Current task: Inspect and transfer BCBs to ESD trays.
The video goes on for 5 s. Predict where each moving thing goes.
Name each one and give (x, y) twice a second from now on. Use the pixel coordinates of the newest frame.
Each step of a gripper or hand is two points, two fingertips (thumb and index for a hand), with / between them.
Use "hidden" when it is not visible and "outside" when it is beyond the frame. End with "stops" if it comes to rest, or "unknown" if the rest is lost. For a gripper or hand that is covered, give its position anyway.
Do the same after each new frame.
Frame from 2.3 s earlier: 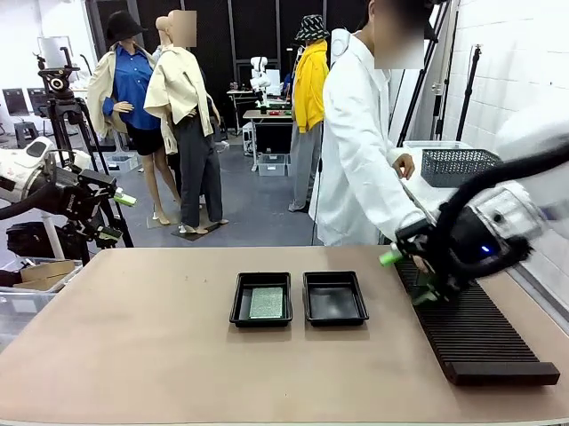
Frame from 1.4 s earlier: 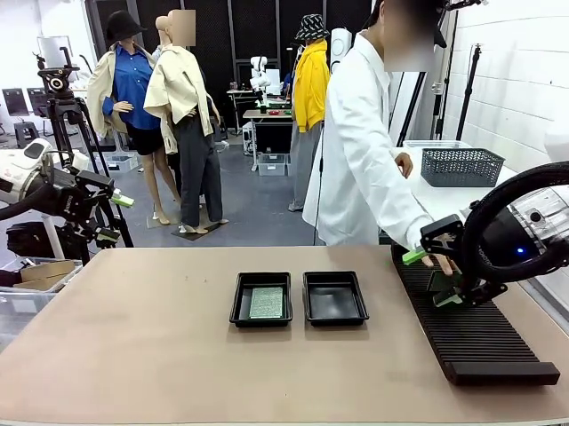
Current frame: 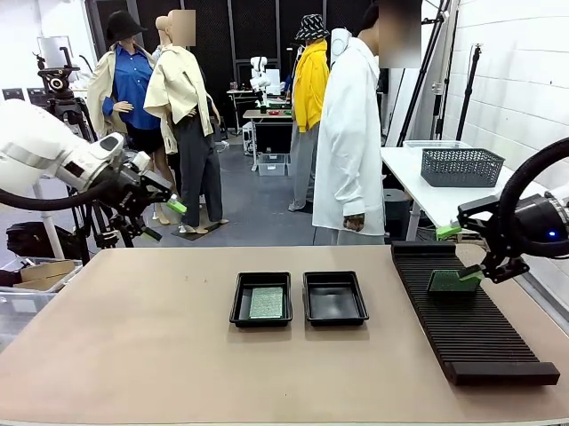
green circuit board: hidden hidden hidden hidden hidden hidden (482, 129) (484, 108) (484, 105) (487, 108) (488, 109)
hand on the right: (362, 225)/(357, 232) (415, 179)/(412, 188) (460, 145)/(458, 155) (469, 161)/(474, 167) (471, 161)/(476, 167) (480, 145)/(480, 153) (488, 127)/(486, 135) (490, 108)/(493, 114) (491, 106)/(497, 109) (494, 107)/(501, 110) (496, 107)/(503, 111)
robot's left gripper: (182, 213)/(160, 239) (207, 222)/(179, 242) (230, 247)/(197, 259) (241, 265)/(206, 273) (249, 281)/(215, 289) (254, 287)/(220, 294) (255, 290)/(224, 298) (251, 295)/(234, 299) (244, 298)/(243, 298) stops
robot's right gripper: (457, 276)/(437, 237) (473, 274)/(461, 235) (472, 270)/(466, 230) stops

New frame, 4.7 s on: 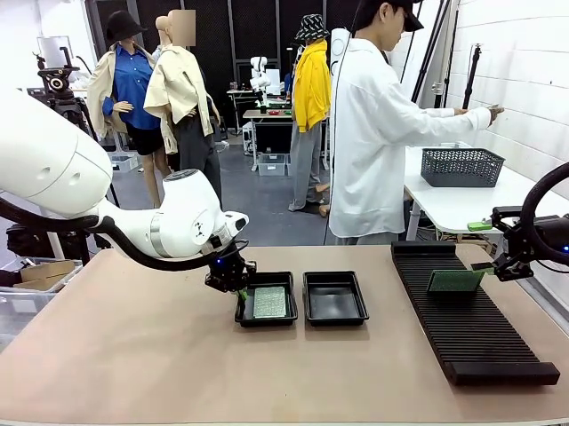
black plastic tray: (266, 299) (266, 299) (252, 295) (230, 297) (200, 296) (170, 294) (145, 295) (125, 299) (107, 303) (96, 303) (93, 303)
green circuit board: (269, 302) (269, 302) (255, 298) (234, 300) (205, 299) (176, 299) (152, 301) (133, 305) (116, 309) (107, 308) (104, 308)
green circuit board: (489, 109) (488, 109) (489, 108) (485, 110) (483, 111) (482, 110) (477, 108) (471, 104) (456, 109) (444, 122) hidden
hand on the left: (471, 110)/(478, 112) (470, 112)/(477, 113) (474, 109)/(481, 112) (471, 109)/(479, 110) (471, 109)/(479, 110) (473, 108)/(479, 110) (472, 106)/(478, 109) (472, 102)/(477, 106) (455, 106)/(461, 110) (440, 120)/(445, 123) (432, 134)/(437, 137)
hand on the right: (496, 107)/(503, 110) (496, 107)/(503, 111) (498, 110)/(506, 113) (497, 109)/(501, 116) (495, 109)/(499, 116) (493, 109)/(497, 116) (485, 109)/(489, 115) (474, 108)/(477, 115) (461, 110)/(464, 118) (453, 121)/(457, 128) (437, 144)/(440, 152)
robot's left gripper: (244, 298)/(243, 298) (244, 298)/(243, 298) (229, 293)/(228, 293) (208, 297)/(207, 297) (172, 288)/(172, 289) (148, 292)/(147, 292) (125, 291)/(124, 292) (107, 295)/(107, 295) (87, 299)/(86, 300) (75, 302)/(74, 303) (77, 300)/(73, 301)

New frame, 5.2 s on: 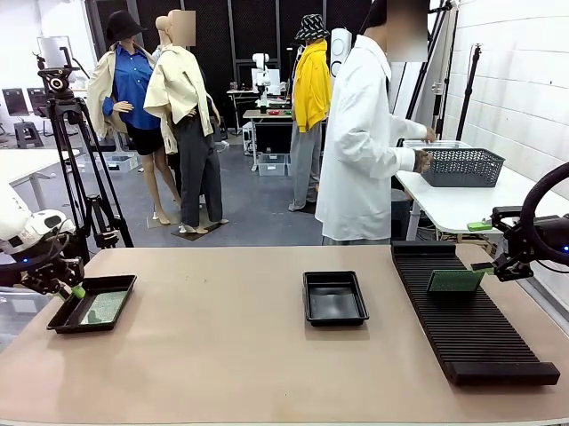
hand on the right: (429, 155)/(430, 163) (366, 216)/(363, 222) (345, 227)/(341, 233) (354, 226)/(349, 232) (367, 225)/(361, 232) (380, 225)/(373, 232) (379, 232)/(372, 239) (385, 229)/(379, 235) stops
robot's left gripper: (80, 297)/(70, 300) (83, 274)/(57, 283) (84, 263)/(51, 277) (85, 264)/(52, 277) (85, 264)/(51, 277) (85, 264)/(51, 277) (85, 264)/(52, 277) (92, 242)/(70, 264) (73, 241)/(69, 271) (53, 234)/(63, 267) (50, 234)/(60, 267)

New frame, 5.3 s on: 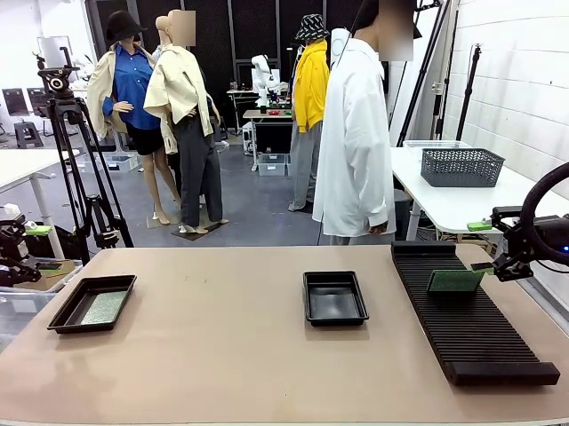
robot's right gripper: (472, 268)/(469, 230) (471, 264)/(462, 229) (464, 247)/(446, 227) (460, 242)/(446, 242) (464, 248)/(466, 263) (463, 255)/(473, 276) (459, 252)/(471, 276) (455, 257)/(466, 280) (453, 261)/(464, 284) (454, 266)/(465, 288) (453, 269)/(462, 287)

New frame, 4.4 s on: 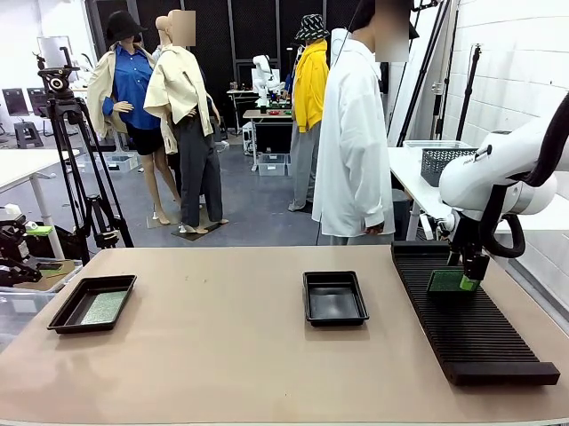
green circuit board: (455, 281) (455, 281) (455, 280) (455, 279) (454, 277) (455, 264) (447, 253) (432, 248) (416, 243) (396, 241) (377, 246)
robot's right gripper: (453, 266)/(464, 288) (454, 267)/(463, 287) (454, 275)/(458, 283) (455, 279)/(455, 280) (455, 278)/(455, 278) (456, 265)/(456, 265) (455, 247)/(455, 247) (434, 244)/(434, 245) (418, 245)/(417, 245) (395, 241)/(394, 241) (369, 245)/(368, 244)

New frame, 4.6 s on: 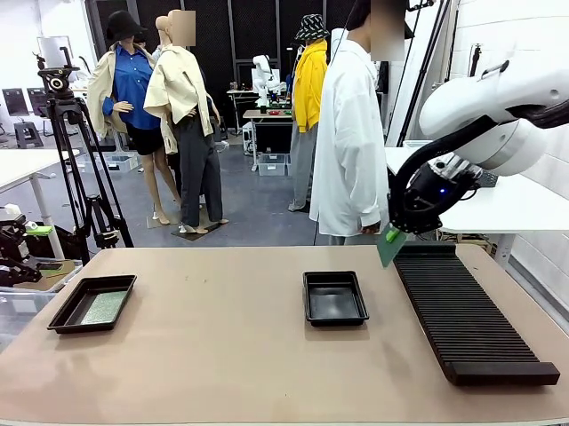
green circuit board: (392, 241) (373, 247) (354, 254) (342, 264) (335, 276) (331, 282) (331, 283) (331, 287) (332, 293) (334, 299) (334, 303)
robot's right gripper: (390, 241)/(389, 241) (365, 246)/(364, 245) (350, 252)/(349, 251) (338, 266)/(338, 266) (332, 276)/(331, 275) (331, 281)/(330, 281) (330, 282)/(330, 281) (330, 282)/(330, 281) (338, 287)/(325, 278) (349, 283)/(322, 267) (358, 280)/(326, 267)

